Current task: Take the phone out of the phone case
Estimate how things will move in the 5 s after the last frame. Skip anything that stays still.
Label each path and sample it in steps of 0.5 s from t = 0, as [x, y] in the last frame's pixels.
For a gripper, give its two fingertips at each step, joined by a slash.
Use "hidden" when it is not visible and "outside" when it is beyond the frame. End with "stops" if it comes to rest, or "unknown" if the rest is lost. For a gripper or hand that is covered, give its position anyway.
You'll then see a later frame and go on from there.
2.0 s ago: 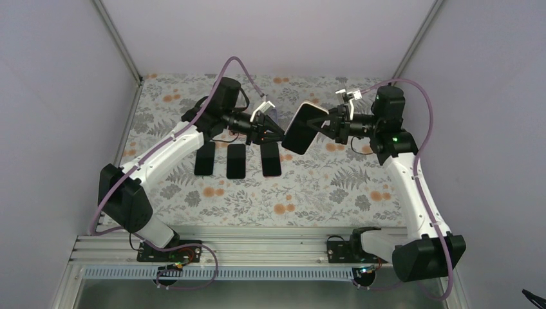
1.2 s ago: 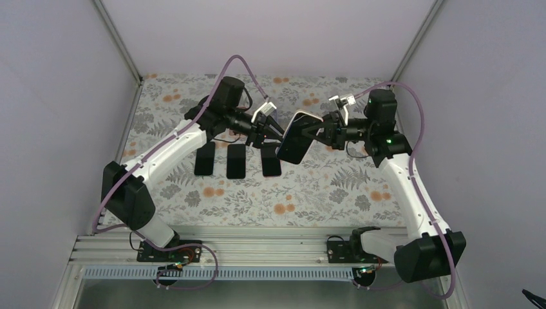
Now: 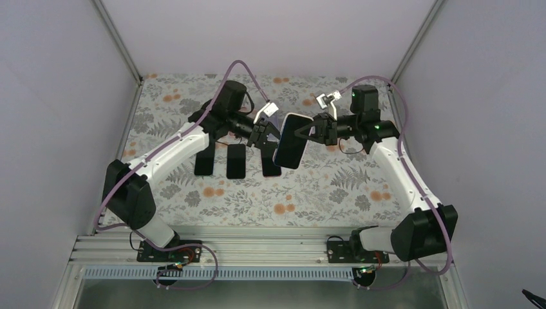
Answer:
black smartphone: [293, 141] [288, 126] [284, 112] [284, 112] [284, 113] [284, 114] [284, 113] [284, 112] [285, 108] [291, 98] [301, 85]
beige phone case: [293, 141] [288, 126] [284, 112] [284, 112] [284, 113] [284, 114] [284, 113] [283, 113] stops
robot's left gripper: [289, 145]/[289, 146] [287, 126]/[287, 127] [280, 118]/[280, 118] [279, 118]/[280, 117] [280, 119]/[280, 118] [280, 120]/[280, 118] [279, 119]/[280, 118] [279, 118]/[280, 116] [280, 120]/[281, 119] [275, 119]/[276, 118] [275, 115]/[276, 114]
robot's right gripper: [293, 134]/[293, 133] [301, 117]/[297, 109] [302, 108]/[313, 91] [292, 123]/[306, 104] [290, 133]/[302, 112] [283, 138]/[293, 117] [285, 131]/[293, 114] [287, 126]/[290, 119] [290, 115]/[291, 114] [290, 102]/[291, 101] [312, 89]/[313, 88]

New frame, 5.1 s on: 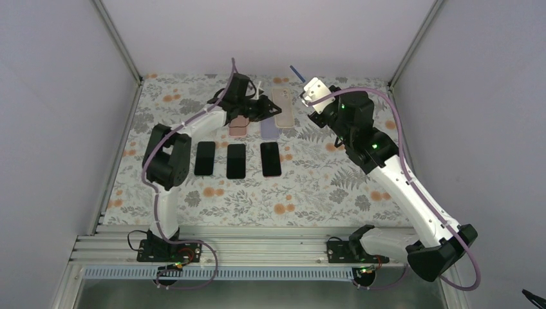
black smartphone: [304, 81] [303, 83] [301, 84] [302, 85] [303, 86] [304, 89] [304, 97] [300, 113] [296, 114] [293, 115] [287, 114]
beige phone case: [283, 108] [293, 118] [297, 119] stops
robot's left gripper: [279, 113]/[281, 112] [290, 122]/[292, 121] [293, 123]/[296, 122] [289, 125]/[298, 122] [285, 120]/[301, 118] [275, 110]/[298, 111] [258, 84]/[278, 86] [266, 97]/[276, 95] [273, 107]/[282, 100] [283, 111]/[287, 107] [290, 111]/[290, 110]
robot's right gripper: [311, 89]/[313, 88] [311, 91]/[312, 90] [310, 93]/[311, 91] [307, 94]/[309, 93] [308, 94]/[309, 93] [313, 96]/[314, 95] [316, 102]/[317, 100] [305, 116]/[305, 114] [297, 118]/[298, 117] [296, 125]/[296, 124] [294, 128]/[295, 124]

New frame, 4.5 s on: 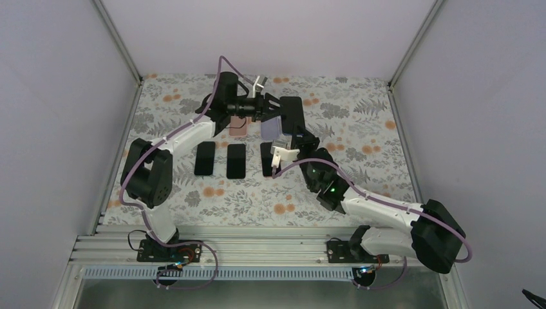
black smartphone: [293, 115] [287, 113] [281, 112] [279, 112] [286, 119] [292, 124] [295, 127] [300, 136] [305, 150] [303, 156] [302, 157]
robot's left gripper: [284, 112]/[288, 107] [289, 111]/[290, 110] [279, 106]/[280, 105] [276, 111]/[276, 110] [283, 115]/[284, 115] [291, 121]/[291, 121] [294, 121]/[294, 121] [292, 112]/[297, 114] [280, 111]/[292, 112] [278, 109]/[289, 110] [276, 108]/[288, 109]
robot's right gripper: [295, 125]/[296, 124] [294, 129]/[296, 123] [287, 134]/[297, 112] [292, 137]/[307, 118] [297, 129]/[305, 122] [301, 123]/[302, 123] [302, 127]/[302, 127] [312, 138]/[312, 138] [311, 151]/[312, 151] [309, 154]/[309, 155] [307, 155]/[307, 156]

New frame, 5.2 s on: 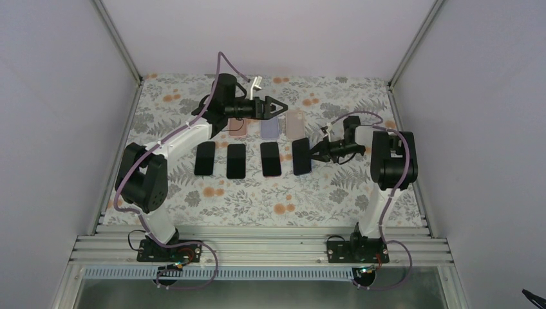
robot's left gripper: [275, 108]/[287, 108] [274, 108]/[286, 107] [274, 107]/[286, 106] [274, 107]/[286, 106] [274, 107]/[286, 106] [274, 109]/[285, 107] [272, 108]/[285, 107] [267, 107]/[281, 105] [244, 86]/[262, 89] [179, 89]/[201, 91] [167, 119]/[190, 123]
robot's right gripper: [306, 155]/[307, 156] [307, 151]/[307, 152] [307, 157]/[308, 157] [305, 156]/[305, 157] [302, 154]/[304, 157] [301, 150]/[305, 159] [294, 148]/[304, 159] [296, 147]/[311, 154] [303, 126]/[319, 129] [327, 108]/[346, 104] [337, 130]/[356, 126]

